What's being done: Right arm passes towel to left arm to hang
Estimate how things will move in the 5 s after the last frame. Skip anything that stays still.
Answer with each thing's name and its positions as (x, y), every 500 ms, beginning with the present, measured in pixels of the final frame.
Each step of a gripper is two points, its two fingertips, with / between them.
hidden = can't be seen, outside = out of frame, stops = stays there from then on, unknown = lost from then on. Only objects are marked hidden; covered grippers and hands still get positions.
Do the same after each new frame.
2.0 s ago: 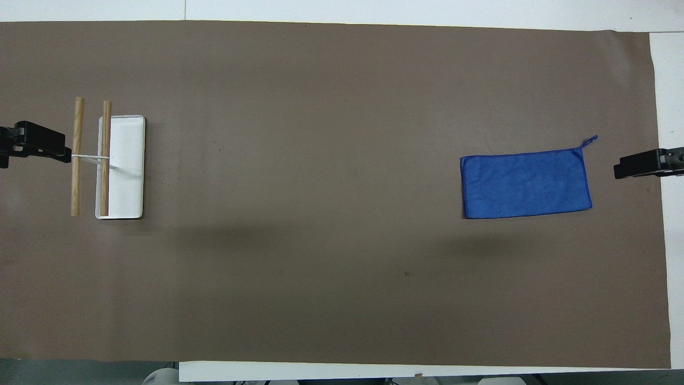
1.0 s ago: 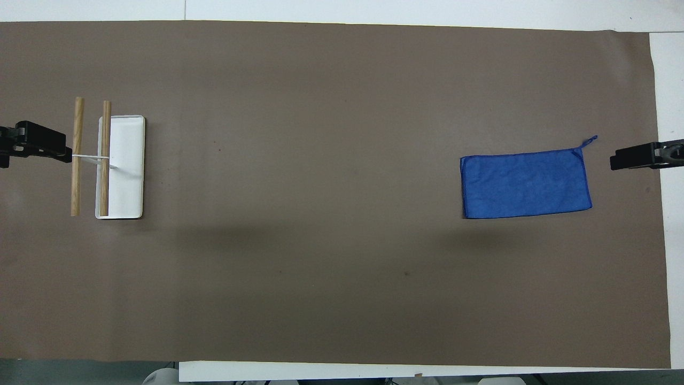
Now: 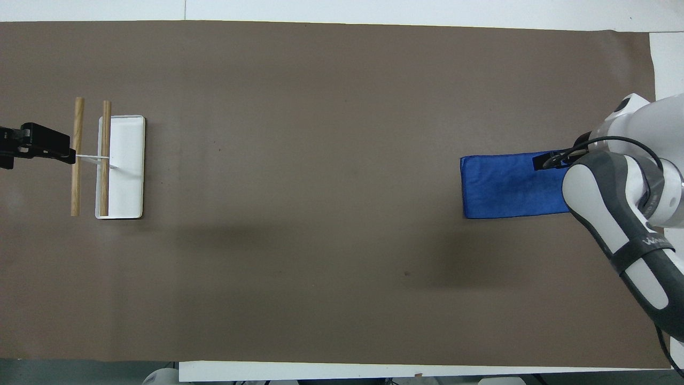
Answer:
blue towel: (526, 184) (526, 184) (526, 184) (529, 182) (523, 180) (484, 184) (371, 191) (300, 182) (251, 182) (227, 181) (222, 180)
robot's left gripper: (68, 156)/(10, 161) (73, 163)/(16, 167) (76, 165)/(19, 170) (76, 166)/(19, 170) (77, 165)/(20, 171) (93, 155)/(40, 175) (139, 137)/(110, 184) (164, 131)/(168, 185) (196, 146)/(199, 198) (211, 156)/(214, 206) (198, 136)/(210, 185)
robot's right gripper: (576, 159)/(536, 165) (563, 165)/(526, 174) (556, 169)/(521, 178) (548, 171)/(528, 177) (544, 173)/(542, 173) (509, 171)/(507, 170) (392, 181)/(390, 180) (316, 161)/(315, 158) (254, 156)/(254, 153) (241, 158)/(241, 155) (236, 158)/(236, 156)

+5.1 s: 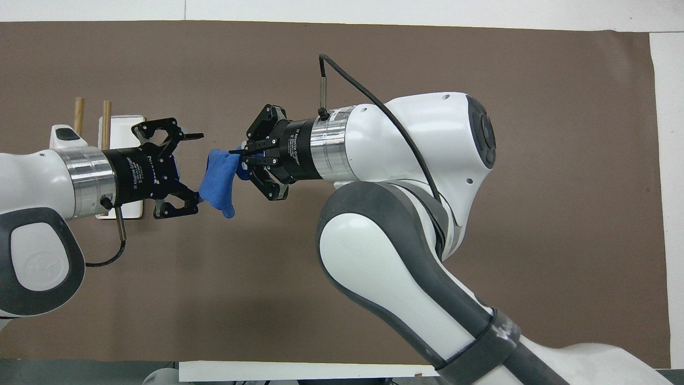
blue towel: (220, 180) (218, 179) (213, 174) (212, 173) (213, 174) (218, 184) (172, 131) (148, 142) (103, 133) (91, 133) (108, 132)
robot's left gripper: (199, 137)/(211, 186) (198, 138)/(211, 183) (192, 141)/(200, 163) (196, 150)/(196, 151) (194, 146)/(194, 147) (181, 136)/(182, 137) (144, 117)/(145, 118) (116, 116)/(117, 117) (46, 112)/(47, 113) (30, 103)/(30, 104) (62, 101)/(63, 102)
robot's right gripper: (234, 159)/(234, 156) (230, 158)/(230, 155) (225, 156)/(225, 154) (225, 158)/(224, 155) (227, 163)/(226, 148) (239, 183)/(233, 124) (272, 175)/(247, 121) (376, 168)/(327, 152) (512, 144)/(458, 144) (597, 145)/(537, 146) (626, 150)/(568, 148)

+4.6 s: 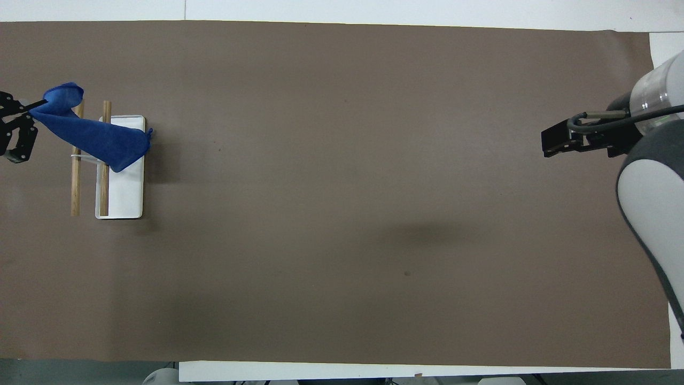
blue towel: (94, 132) (113, 132) (107, 132) (78, 128) (77, 127) (78, 128) (87, 142) (90, 149) (86, 151) (90, 151) (103, 153)
robot's left gripper: (43, 102)/(43, 103) (64, 104)/(65, 105) (53, 106)/(54, 107) (5, 99)/(6, 100) outside outside (10, 131)/(10, 131) (6, 148)/(6, 149) outside (19, 132)/(19, 146) outside
robot's right gripper: (608, 151)/(549, 151) (627, 148)/(570, 146) (627, 148)/(569, 148) (627, 148)/(569, 148) (626, 148)/(569, 148) (626, 149)/(569, 149) stops

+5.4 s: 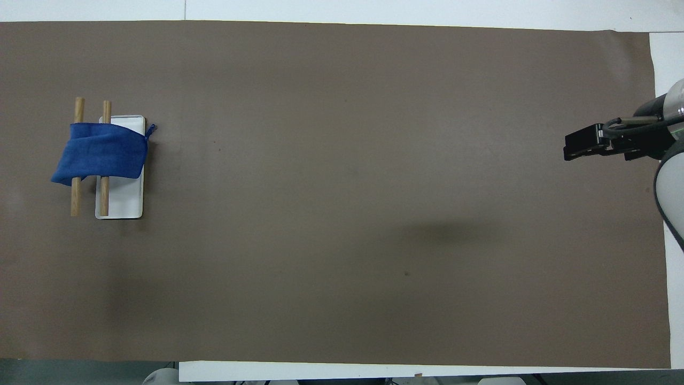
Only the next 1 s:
robot's left gripper: outside outside (34, 159)/outside
robot's right gripper: (625, 153)/(568, 154) (636, 153)/(580, 155) (639, 154)/(583, 156)

